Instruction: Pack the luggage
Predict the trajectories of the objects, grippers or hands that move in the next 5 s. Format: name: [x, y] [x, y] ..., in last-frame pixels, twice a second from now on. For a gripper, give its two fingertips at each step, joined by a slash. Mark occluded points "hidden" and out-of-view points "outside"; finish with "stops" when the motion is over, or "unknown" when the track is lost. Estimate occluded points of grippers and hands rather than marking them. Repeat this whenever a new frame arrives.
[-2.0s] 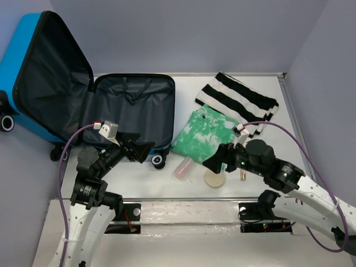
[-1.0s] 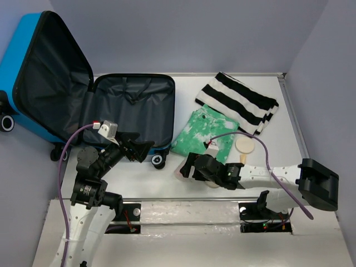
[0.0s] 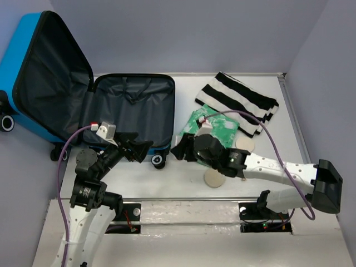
translucent pink bottle: [179, 145] [131, 124] stops
round beige compact: [215, 177] [215, 177] [215, 177] [208, 168] [196, 150] [147, 121] [144, 133] stops
beige cosmetic tube: [243, 167] [243, 167] hidden hidden [243, 167] [243, 167] [243, 167] [243, 167] [237, 162] [206, 136] [131, 107]
robot's left gripper: [138, 133]/[152, 140] [123, 132]/[140, 133] [125, 132]/[141, 134] [126, 133]/[142, 135] [126, 133]/[142, 135] [125, 132]/[142, 135] [125, 133]/[142, 136] [124, 135]/[140, 139] stops
robot's right gripper: [173, 148]/[182, 148] [166, 127]/[182, 126] [213, 175]/[227, 177] [221, 181]/[222, 181] [207, 156]/[207, 156] [152, 112]/[162, 111] [209, 116]/[219, 120] [243, 157]/[251, 163] [242, 166]/[245, 167] [220, 144]/[221, 145] [167, 108]/[178, 113]

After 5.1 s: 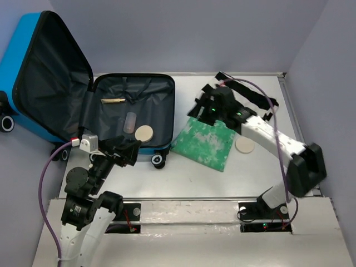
round beige compact: [245, 145] [245, 145] [245, 145] [221, 125] [143, 122] [125, 122] stops
green tie-dye garment: [206, 138] [206, 138] [206, 138] [206, 138] [206, 138] [206, 138] [207, 139] [214, 150] [215, 156] stops
robot's left gripper: [124, 135]/[140, 140] [124, 135]/[140, 140] [124, 135]/[140, 140] [125, 135]/[141, 139] [126, 134]/[142, 138] [129, 134]/[145, 139] [145, 137]/[155, 141] [168, 161]/[177, 163] [177, 168]/[192, 165] [183, 162]/[197, 157] [188, 156]/[188, 156]
robot's right gripper: [189, 114]/[199, 119] [254, 145]/[261, 152] [252, 149]/[253, 149] [223, 120]/[223, 120] [190, 109]/[202, 114] [227, 147]/[241, 156] [225, 152]/[226, 152] [230, 163]/[230, 164] [224, 161]/[234, 168] [227, 143]/[241, 149] [226, 138]/[242, 143]

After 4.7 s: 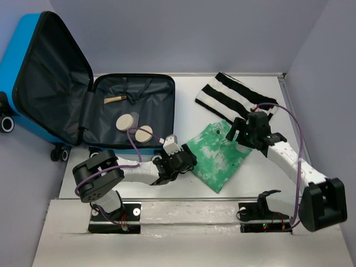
green tie-dye garment: [215, 156] [213, 155] [212, 155] [209, 156] [211, 152] [206, 133] [147, 119] [135, 119] stops
robot's left gripper: [184, 160]/[195, 156] [187, 155]/[187, 155] [184, 153]/[184, 153] [181, 152]/[181, 152] [182, 152]/[182, 152] [188, 125]/[188, 125] [97, 94]/[109, 84] [100, 95]/[118, 85] [113, 117]/[131, 111] [92, 116]/[111, 108] [92, 117]/[111, 109]
robot's right gripper: [228, 136]/[242, 141] [227, 137]/[243, 142] [222, 138]/[237, 143] [215, 139]/[222, 141] [216, 141]/[219, 143] [215, 120]/[218, 121] [157, 95]/[161, 97] [151, 100]/[165, 100] [172, 105]/[172, 105] [132, 143]/[132, 143] [122, 143]/[123, 143]

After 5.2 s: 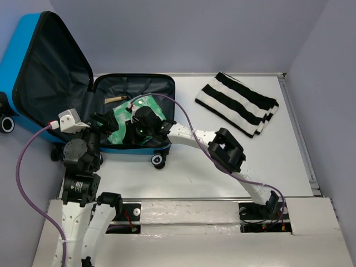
black and white striped garment: [238, 104] [238, 104] [238, 104] [236, 107] [231, 122] [229, 133] [229, 133] [228, 133] [224, 130] [223, 129] [219, 131]
robot's left gripper: [92, 117]/[111, 109] [95, 116]/[114, 108] [101, 115]/[119, 108] [107, 114]/[125, 109] [133, 113]/[150, 113] [181, 133]/[199, 136] [188, 141]/[205, 140] [199, 137]/[200, 137] [193, 124]/[193, 124] [193, 122]/[193, 122] [197, 121]/[197, 121]
robot's right gripper: [123, 143]/[125, 142] [128, 127]/[139, 121] [198, 107]/[205, 107] [211, 104]/[216, 103] [213, 142]/[219, 142] [226, 128]/[240, 131] [239, 120]/[253, 126] [238, 119]/[253, 125] [255, 120]/[268, 131] [249, 118]/[259, 129] [233, 129]/[233, 129]

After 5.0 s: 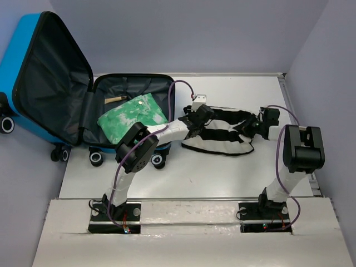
blue suitcase: [82, 95] [82, 95] [82, 95] [82, 95] [82, 95] [82, 95] [123, 106] [163, 117] [175, 118] stops
green tie-dye garment: [135, 121] [135, 121] [135, 121] [135, 121] [135, 121] [135, 121] [156, 128] [177, 134] hidden hidden hidden
black and white striped garment: [219, 131] [206, 113] [131, 96] [127, 109] [126, 111] [126, 111] hidden hidden hidden hidden hidden
robot's left gripper: [197, 121]/[197, 121] [191, 91]/[191, 91] [83, 86]/[100, 73] [58, 131]/[75, 114] [41, 150]/[54, 133] [40, 125]/[41, 124] [100, 115]/[100, 115] [189, 95]/[214, 98] [122, 52]/[140, 46] [118, 57]/[132, 52] [134, 93]/[143, 90]
robot's right gripper: [233, 129]/[233, 129] [219, 105]/[219, 106] [142, 83]/[153, 86] [144, 100]/[158, 101] [160, 104]/[175, 100] [165, 129]/[174, 128] [179, 127]/[180, 127] [208, 129]/[222, 130] [253, 98]/[256, 99] [211, 137]/[211, 137] [210, 146]/[210, 146]

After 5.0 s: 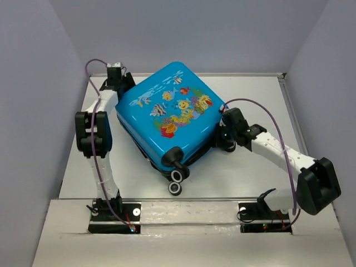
blue suitcase: [173, 121] [162, 107] [162, 106] [163, 106] [164, 105] [168, 104] [172, 104] [171, 105] [172, 105] [177, 109] [179, 110]
robot's left gripper: [132, 95]/[141, 91] [122, 147]/[133, 141] [133, 140]/[141, 137] [149, 147]/[155, 145] [150, 146]/[156, 144] [169, 142]/[176, 141] [184, 142]/[194, 142] [102, 86]/[120, 78] [126, 94]/[139, 90] [132, 97]/[145, 94] [133, 100]/[145, 97]
robot's right gripper: [210, 145]/[210, 145] [196, 75]/[210, 78] [206, 132]/[206, 132] [184, 156]/[190, 150] [182, 143]/[183, 142] [197, 145]/[197, 145] [184, 155]/[184, 155] [182, 158]/[182, 158] [178, 157]/[178, 157] [140, 146]/[140, 146] [149, 168]/[162, 155]

